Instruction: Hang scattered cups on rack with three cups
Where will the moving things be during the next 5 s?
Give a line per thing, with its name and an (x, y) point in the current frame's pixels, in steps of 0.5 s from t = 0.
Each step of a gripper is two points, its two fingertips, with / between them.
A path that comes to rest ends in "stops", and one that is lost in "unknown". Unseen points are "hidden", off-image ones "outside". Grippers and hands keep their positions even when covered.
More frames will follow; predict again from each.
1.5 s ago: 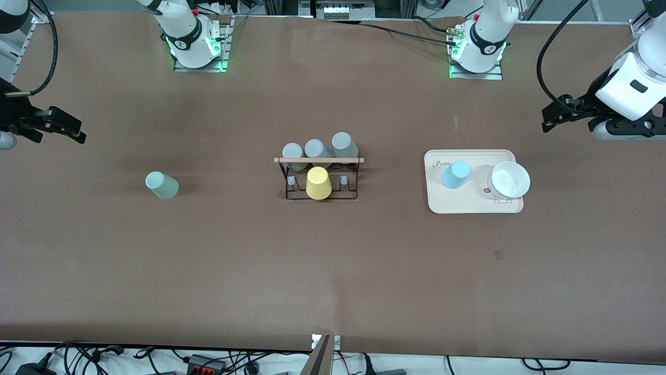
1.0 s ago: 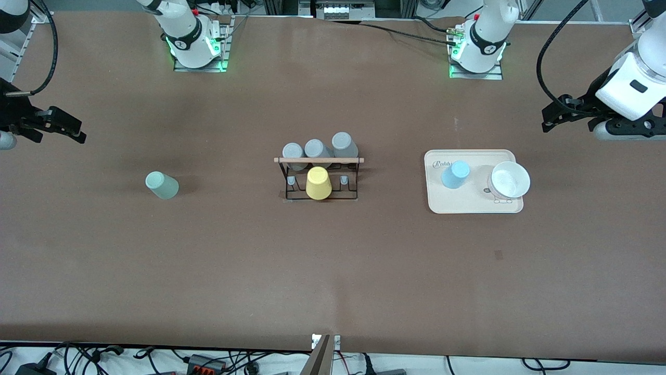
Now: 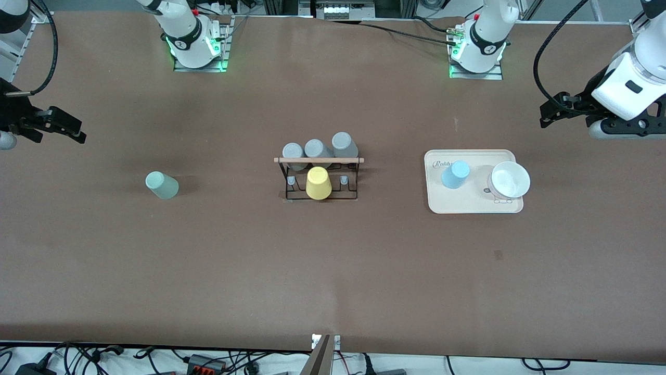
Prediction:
light blue cup: (456, 175) (456, 175) (456, 175) (455, 176) (454, 177) (454, 177) (454, 179) (453, 182) (429, 188) (381, 194) (364, 189)
robot's left gripper: (543, 125)/(585, 124) (522, 113)/(562, 114) (476, 153)/(510, 157) (454, 170)/(483, 175) (448, 170)/(476, 174) (446, 171)/(472, 175) (448, 172)/(467, 175) (452, 174)/(473, 178) (427, 175)/(450, 182) (362, 185)/(385, 187) (339, 175)/(362, 176)
robot's right gripper: (42, 139)/(82, 140) (42, 139)/(83, 140) (42, 139)/(82, 140) (42, 139)/(82, 140) (49, 143)/(88, 143) (57, 152)/(95, 153) (57, 155)/(95, 156) (59, 155)/(98, 156) (64, 156)/(102, 156) (64, 156)/(103, 156) (74, 164)/(110, 164)

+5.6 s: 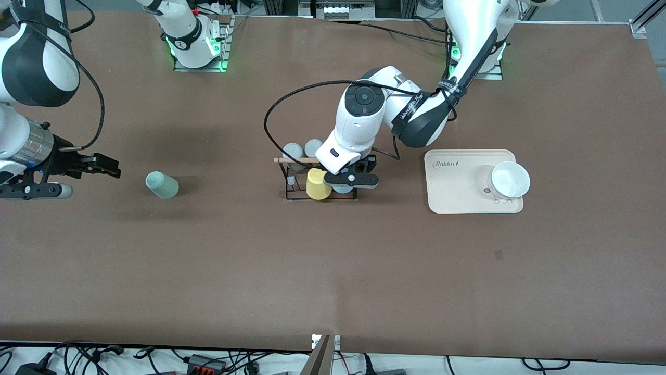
mint green cup: (162, 185) (162, 185) (162, 185) (162, 185) (162, 185) (162, 185) (162, 185) (162, 185) (162, 185) (165, 186) (184, 188)
robot's left gripper: (333, 172)/(355, 174) (336, 177)/(357, 178) (332, 178)/(353, 180) (327, 177)/(357, 180) (337, 176)/(369, 179) (418, 176)/(456, 182) (487, 156)/(529, 161) (520, 143)/(562, 147) (524, 135)/(566, 141) (529, 134)/(571, 140) (529, 135)/(571, 140)
robot's right gripper: (82, 175)/(118, 174) (95, 179)/(130, 178) (101, 181)/(136, 179) (117, 192)/(149, 190) (130, 195)/(160, 193) (136, 185)/(165, 185) (138, 184)/(165, 184) (140, 179)/(167, 181) (141, 180)/(167, 182) (147, 180)/(165, 182) (140, 179)/(160, 180)

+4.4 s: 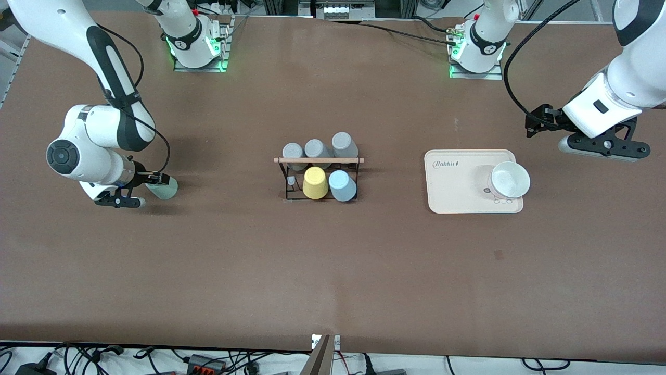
mint green cup: (161, 185) (180, 187) (198, 189) (217, 191) (264, 187) (280, 182) (284, 182) (287, 184) (290, 185) stops
robot's right gripper: (146, 180)/(165, 182) (144, 180)/(162, 181) (139, 182)/(162, 181) (200, 180)/(222, 182) (249, 175)/(271, 180) (266, 170)/(288, 174) (271, 169)/(292, 172) (272, 171)/(293, 175) (277, 172)/(297, 176) stops

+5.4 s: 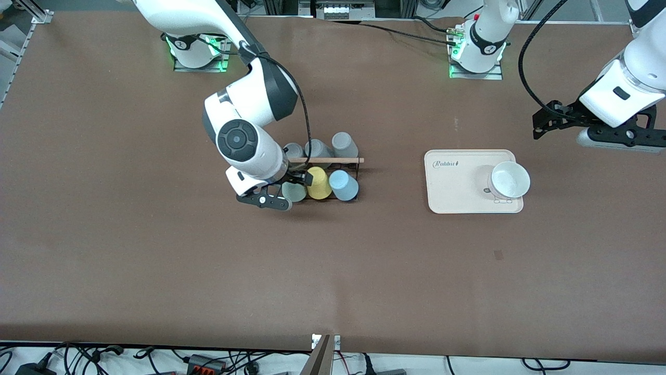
robot's right gripper: (272, 177)/(302, 183) (239, 186)/(271, 194) (147, 190)/(181, 198) (67, 190)/(106, 192) (34, 174)/(78, 175) (43, 153)/(85, 152) (46, 135)/(87, 135) stops

